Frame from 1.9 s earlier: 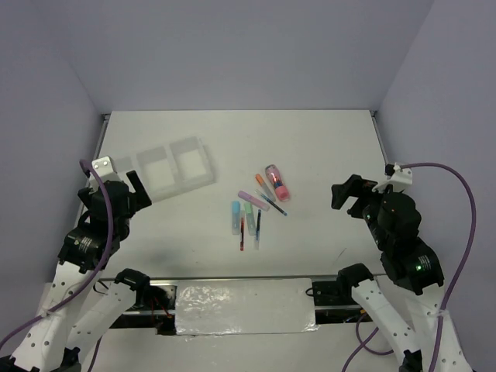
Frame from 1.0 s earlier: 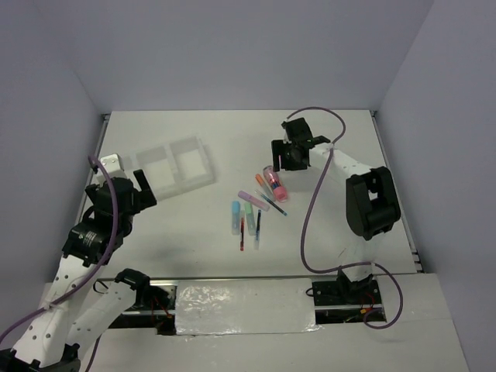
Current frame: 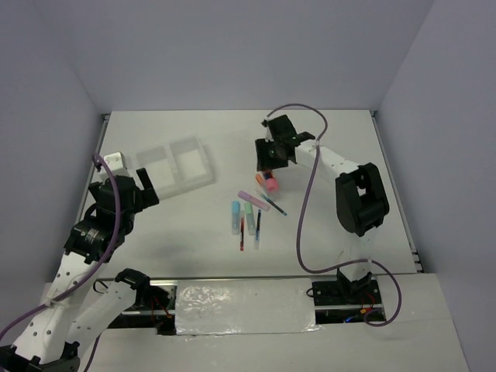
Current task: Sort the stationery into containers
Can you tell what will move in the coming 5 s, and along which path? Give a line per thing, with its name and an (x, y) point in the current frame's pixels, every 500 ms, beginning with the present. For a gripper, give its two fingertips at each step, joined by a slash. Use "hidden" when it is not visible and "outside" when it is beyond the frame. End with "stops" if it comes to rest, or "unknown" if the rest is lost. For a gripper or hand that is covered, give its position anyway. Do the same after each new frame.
pink-capped clear tube: (267, 171) (196, 142) (191, 157) (191, 161) stops
orange highlighter: (265, 188) (265, 188) (265, 188) (265, 188) (265, 188) (264, 187) (255, 174) (172, 141) (157, 155) (161, 164) (164, 169)
robot's left gripper: (120, 195)/(150, 187) (117, 196)/(147, 186) (117, 196)/(147, 186) (119, 195)/(149, 186) (126, 195)/(155, 189) (127, 196)/(157, 189) (121, 197)/(151, 189) (92, 203)/(120, 187) (95, 203)/(124, 187) (114, 196)/(143, 185) (206, 215)/(232, 216)
robot's right gripper: (257, 169)/(270, 167) (185, 137)/(197, 135) (178, 151)/(193, 146) (197, 139)/(220, 132) (259, 174)/(270, 170) (259, 185)/(267, 183) (254, 173)/(258, 172) (166, 137)/(170, 136) (150, 151)/(157, 149) (174, 158)/(196, 152) (278, 167)/(305, 167)

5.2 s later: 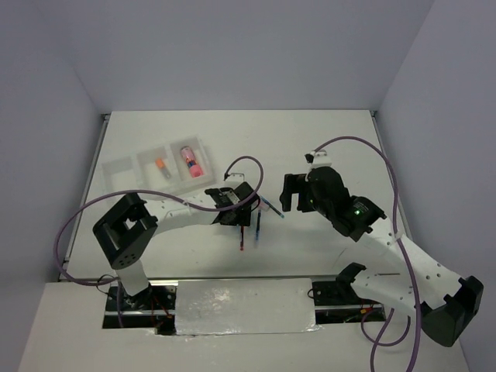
blue highlighter: (236, 218) (236, 217) (213, 206) (166, 174) (156, 173) (151, 178) hidden hidden hidden hidden hidden
robot's left gripper: (218, 217)/(241, 219) (220, 214)/(239, 215) (213, 216)/(218, 216) (155, 166)/(161, 163) (139, 169)/(161, 156) (158, 176)/(184, 166) (156, 200)/(183, 194) stops
robot's right gripper: (282, 197)/(308, 194) (280, 198)/(306, 194) (280, 197)/(306, 193) (274, 198)/(298, 193) (269, 200)/(293, 195) (259, 219)/(273, 215) (245, 223)/(256, 220) (246, 221)/(257, 218) (246, 218)/(261, 214) (245, 217)/(253, 214) (244, 219)/(250, 217)

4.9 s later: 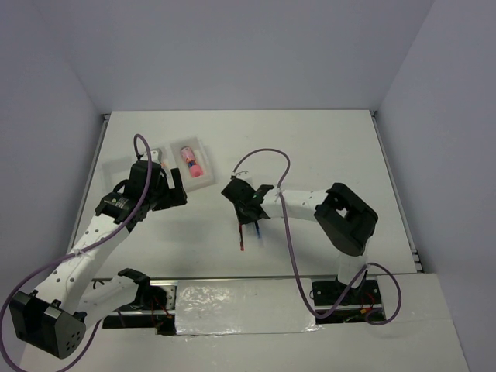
green highlighter: (248, 218) (242, 214) (228, 205) (224, 201) (222, 200) (220, 200) (207, 190) (169, 155) (157, 156) (157, 175) (157, 175)
robot's left gripper: (159, 200)/(185, 195) (191, 204)/(211, 199) (217, 203)/(228, 200) (214, 202)/(229, 198) (208, 196)/(224, 193) (205, 190)/(221, 188) (218, 183)/(222, 182) (156, 149)/(161, 145) (146, 154)/(153, 150) (136, 163)/(157, 149) (142, 182)/(167, 172)
robot's right gripper: (244, 219)/(250, 217) (237, 212)/(244, 210) (222, 207)/(228, 205) (222, 205)/(228, 203) (219, 203)/(225, 201) (220, 203)/(225, 201) (214, 203)/(220, 200) (246, 186)/(268, 184) (252, 194)/(274, 189) (252, 197)/(262, 192) (248, 199)/(255, 194)

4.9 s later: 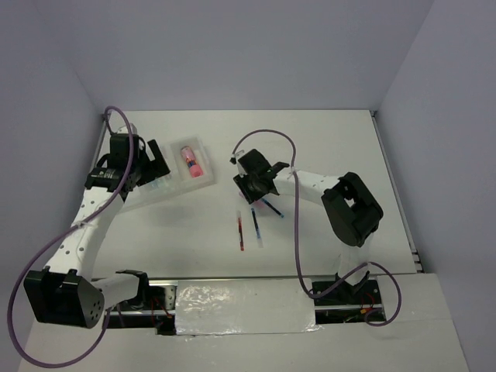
purple highlighter: (252, 199) (250, 198) (221, 183) (219, 176) (211, 189) (196, 175) (161, 158) (154, 164) hidden (157, 174) (157, 174)
red pen: (240, 231) (240, 231) (240, 231) (240, 231) (240, 231) (240, 231) (240, 231) (240, 231) (240, 231) (230, 228) (206, 221)
robot's left gripper: (141, 178)/(166, 168) (149, 186)/(173, 177) (194, 181)/(207, 173) (197, 178)/(208, 170) (196, 172)/(206, 165) (198, 167)/(201, 165) (153, 147)/(158, 144) (136, 161)/(158, 150) (209, 204)/(233, 204) (225, 225)/(243, 226) (226, 227)/(226, 227)
robot's right gripper: (248, 199)/(255, 194) (247, 199)/(252, 196) (219, 177)/(223, 173) (213, 173)/(218, 171) (207, 188)/(212, 185) (192, 180)/(199, 177) (236, 180)/(262, 177) (255, 191)/(280, 186) (270, 200)/(295, 194) (276, 211)/(301, 205) (277, 211)/(300, 206)

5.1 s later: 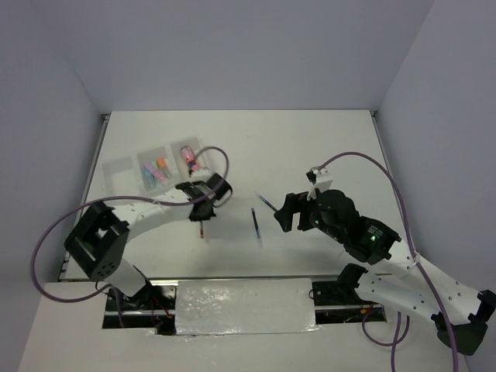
red pen: (201, 219) (139, 184) (123, 179) (133, 182) (133, 182) hidden (133, 182) hidden hidden (133, 182) (133, 182)
blue pen: (257, 228) (257, 228) (257, 228) (257, 228) (255, 228) (249, 229) (219, 218) (198, 199) (156, 183) (122, 180) (120, 185)
robot's left gripper: (200, 215)/(200, 215) (110, 169)/(110, 169) (110, 176)/(119, 169) (120, 173)/(142, 160) (134, 192)/(160, 183) (171, 199)/(192, 192) (212, 200)/(222, 195) (209, 189)/(210, 189) (118, 164)/(119, 163) (103, 174)/(116, 162) (107, 174)/(128, 158)
robot's right gripper: (276, 213)/(299, 207) (261, 214)/(282, 206) (259, 214)/(279, 205) (256, 216)/(274, 210) (252, 226)/(265, 222) (247, 229)/(249, 228) (216, 215)/(217, 214) (204, 211)/(223, 205) (244, 195)/(267, 188) (255, 200)/(278, 193) (262, 205)/(282, 197)

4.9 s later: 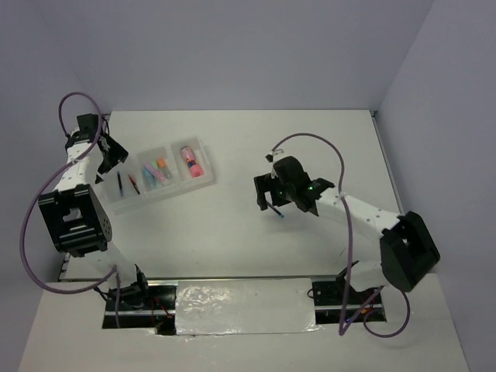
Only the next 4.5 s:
teal-blue pen: (270, 205) (271, 202) (247, 203) (218, 198) (142, 161) (121, 174) (125, 184) stops
robot's left gripper: (102, 179)/(121, 162) (126, 176)/(149, 162) (205, 186)/(219, 181) (217, 175)/(219, 174) (130, 148)/(133, 146) (106, 164)/(109, 162) (96, 172)/(114, 158) (131, 157)/(160, 149) (102, 209)/(134, 201) (101, 224)/(132, 216)
robot's right gripper: (259, 201)/(282, 194) (271, 204)/(273, 204) (228, 198)/(229, 198) (218, 197)/(219, 197) (245, 190)/(258, 192) (252, 197)/(266, 196) (253, 202)/(267, 199) (280, 186)/(303, 179) (357, 203)/(384, 192) (348, 221)/(376, 214)

